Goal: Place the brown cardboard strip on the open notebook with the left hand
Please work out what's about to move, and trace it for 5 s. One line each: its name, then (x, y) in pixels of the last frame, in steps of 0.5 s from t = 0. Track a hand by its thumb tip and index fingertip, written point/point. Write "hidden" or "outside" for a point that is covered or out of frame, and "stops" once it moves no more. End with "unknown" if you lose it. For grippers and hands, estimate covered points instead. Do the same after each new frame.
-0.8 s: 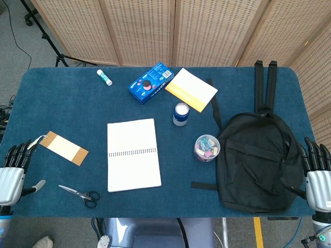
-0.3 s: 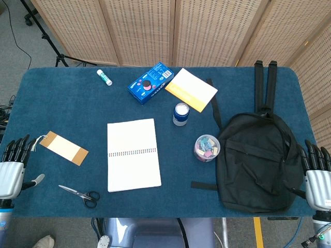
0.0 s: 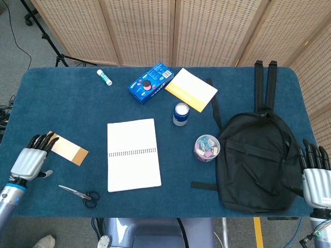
brown cardboard bookmark with tassel: (64, 148) (64, 148) (64, 148) (63, 150) (67, 151) (84, 152) (109, 155) (124, 158) (129, 159) (132, 158) (135, 158)
left robot hand: (51, 172)/(58, 138) (60, 164)/(71, 137) (64, 164)/(77, 140) (65, 164)/(76, 144) (69, 164)/(79, 144) (89, 164)/(97, 144) (115, 167)/(120, 148) (132, 169)/(135, 151) (139, 170)/(140, 151) (142, 169)/(141, 146) (140, 169)/(141, 137)
right robot hand: (283, 181)/(299, 148) (280, 179)/(294, 144) (279, 180)/(292, 145) (279, 180)/(295, 149) (280, 180)/(294, 145) (281, 180)/(297, 147) (281, 181)/(298, 149) (280, 181)/(298, 149) (280, 181)/(298, 149) (280, 181)/(298, 149) (279, 182)/(295, 149)

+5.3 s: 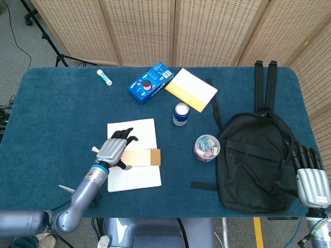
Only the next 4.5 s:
left robot hand: (131, 167)/(138, 140) (116, 187)/(129, 166) (112, 193)/(125, 172) (113, 195)/(125, 176) (112, 195)/(122, 175) (114, 195)/(124, 176) (116, 195)/(124, 176) (117, 196)/(125, 177) (115, 194)/(123, 172) (109, 189)/(116, 155)

